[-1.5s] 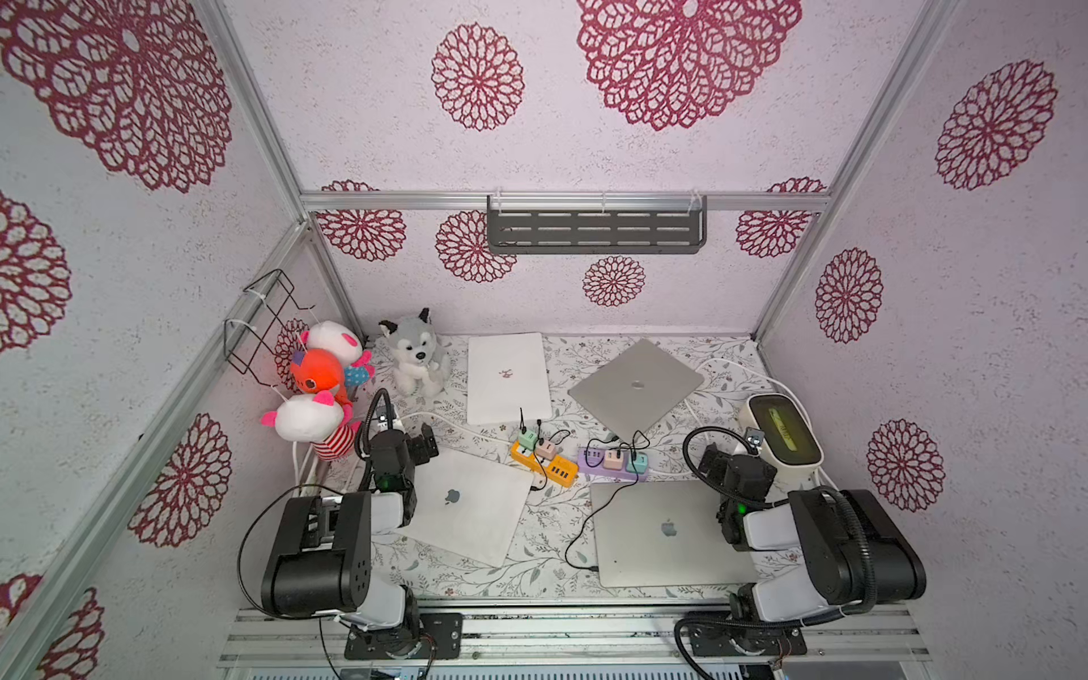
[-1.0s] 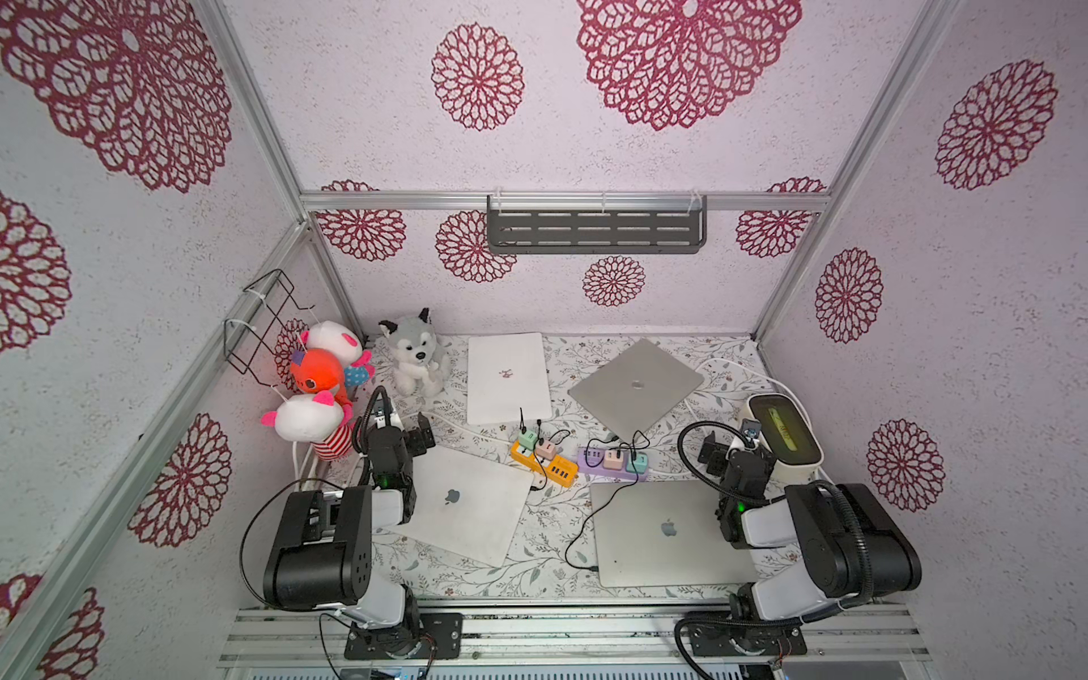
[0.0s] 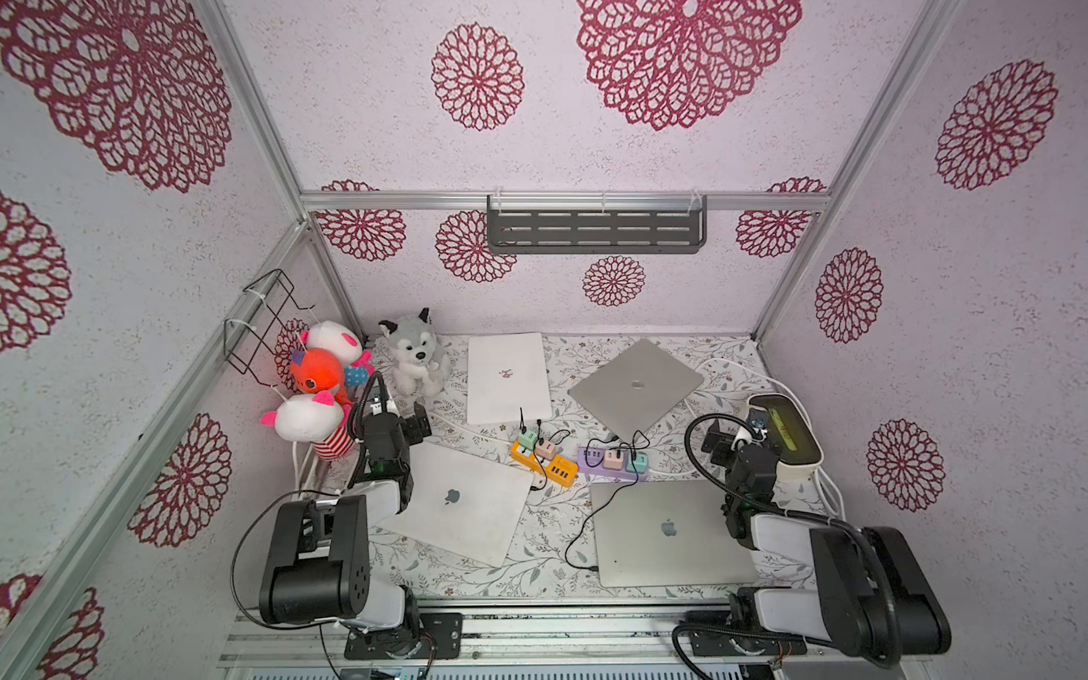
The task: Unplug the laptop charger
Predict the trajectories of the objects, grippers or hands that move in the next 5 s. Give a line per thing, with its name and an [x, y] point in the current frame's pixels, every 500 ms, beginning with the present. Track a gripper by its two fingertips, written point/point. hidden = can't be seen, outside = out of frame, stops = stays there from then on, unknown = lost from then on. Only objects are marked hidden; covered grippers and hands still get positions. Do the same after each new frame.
robot's left gripper: [371, 417]/[413, 406] [385, 386]/[430, 382] [471, 397]/[509, 420] [521, 442]/[547, 474] [536, 481]/[557, 518] [551, 500]/[564, 537] [563, 519]/[571, 557] [580, 538]/[582, 569] [583, 545]/[584, 572] [590, 541]/[592, 567] [595, 537]/[596, 563]
robot's right gripper: [717, 422]/[762, 433] [726, 415]/[768, 435] [691, 456]/[724, 481] [685, 471]/[718, 496] [688, 455]/[718, 482] [682, 473]/[709, 499] [678, 511]/[696, 531] [665, 525]/[677, 538] [650, 524]/[662, 535] stops

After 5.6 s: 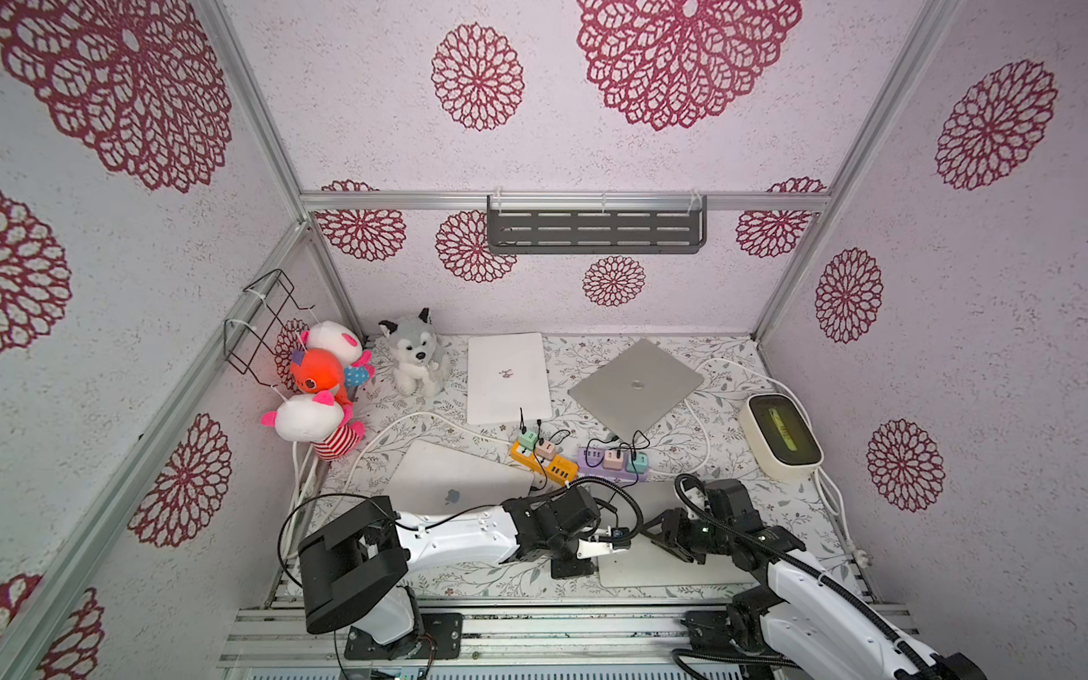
robot's left gripper: [591, 547]/[592, 571] [590, 552]/[591, 572] [591, 556]/[592, 573] [591, 562]/[591, 577] stops

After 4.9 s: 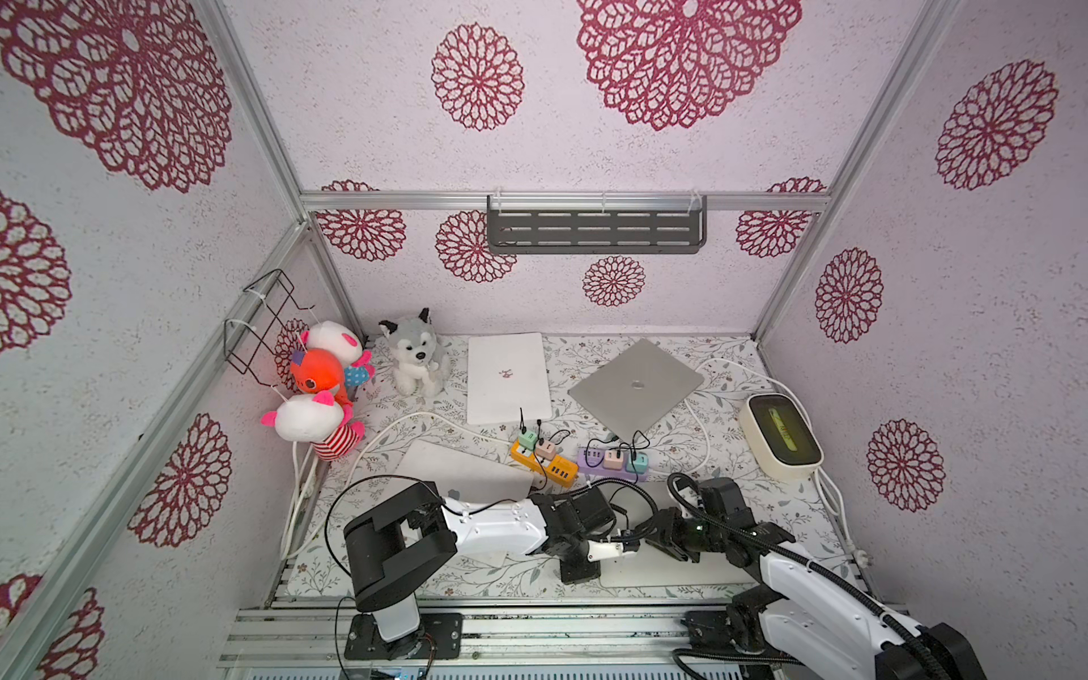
robot's left gripper: [594, 568]/[594, 572] [593, 568]/[594, 572] [592, 568]/[592, 572] [584, 572]/[585, 576] [581, 544]/[585, 567] [562, 471]/[574, 491] [555, 424]/[572, 433] [551, 404]/[566, 407] [568, 424]/[570, 424] [579, 439]/[580, 439] [579, 439]/[580, 439]
robot's right gripper: [635, 532]/[645, 540] [635, 532]/[645, 541] [635, 532]/[645, 541] [635, 533]/[645, 541] [635, 527]/[647, 537] [646, 495]/[661, 504] [646, 470]/[668, 477] [612, 471]/[638, 476] [605, 461]/[631, 468] [602, 459]/[626, 466] [597, 454]/[621, 460]

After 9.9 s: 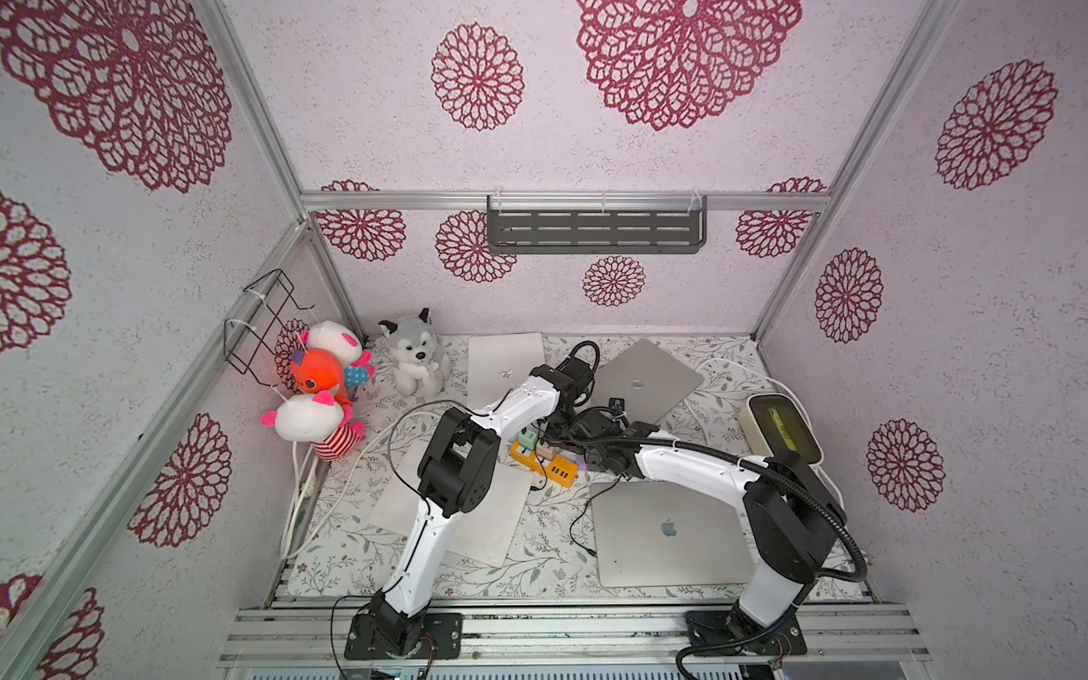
black charging cable: [590, 501] [590, 501] [590, 501] [590, 501] [590, 501] [590, 501] [590, 501] [590, 501] [590, 500] [593, 498] [646, 472]
robot's left gripper: [581, 453]/[582, 453] [582, 453]/[582, 453] [582, 454]/[582, 454] [583, 454]/[583, 454] [583, 454]/[583, 454] [585, 455]/[585, 455] [585, 456]/[586, 456] [585, 456]/[585, 456] [585, 455]/[586, 455] [581, 443]/[581, 443] [572, 423]/[572, 423]
robot's right gripper: [602, 454]/[619, 456] [602, 455]/[620, 457] [603, 455]/[620, 458] [603, 455]/[620, 457] [605, 455]/[622, 457] [607, 456]/[624, 458] [606, 455]/[623, 457] [607, 455]/[625, 457] [606, 450]/[623, 452] [607, 440]/[625, 443] [627, 404]/[647, 408]

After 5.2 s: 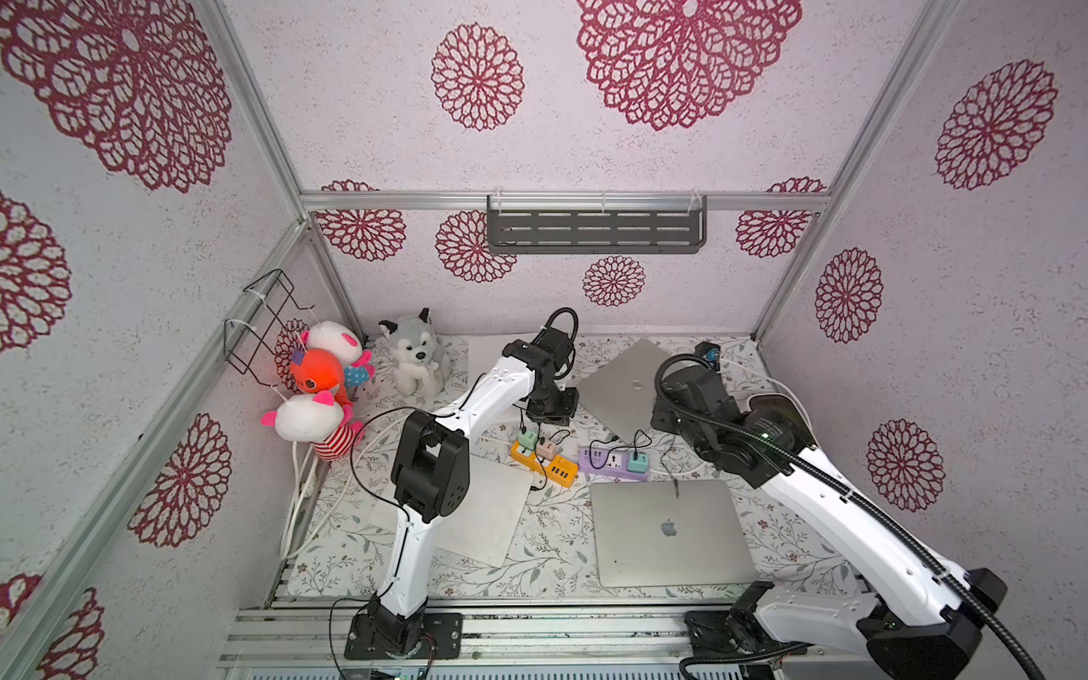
black charging cable: [668, 461] [702, 477] [707, 484] [704, 484] [702, 482] [700, 474] stops
robot's left gripper: [567, 423]/[567, 423] [565, 424]/[565, 424] [564, 425]/[565, 425] [561, 423]/[561, 423] [561, 417]/[562, 417] [561, 415]/[561, 415] [560, 406]/[568, 405] [578, 420]/[592, 422] [594, 420]/[607, 423] [607, 427]/[616, 429] [611, 435]/[621, 438]
robot's right gripper: [658, 397]/[679, 402] [702, 431]/[722, 436] [689, 448]/[707, 453] [678, 443]/[695, 448] [677, 438]/[693, 443] [666, 426]/[696, 436] [659, 391]/[690, 403] [653, 395]/[678, 414] [648, 393]/[669, 414] stops

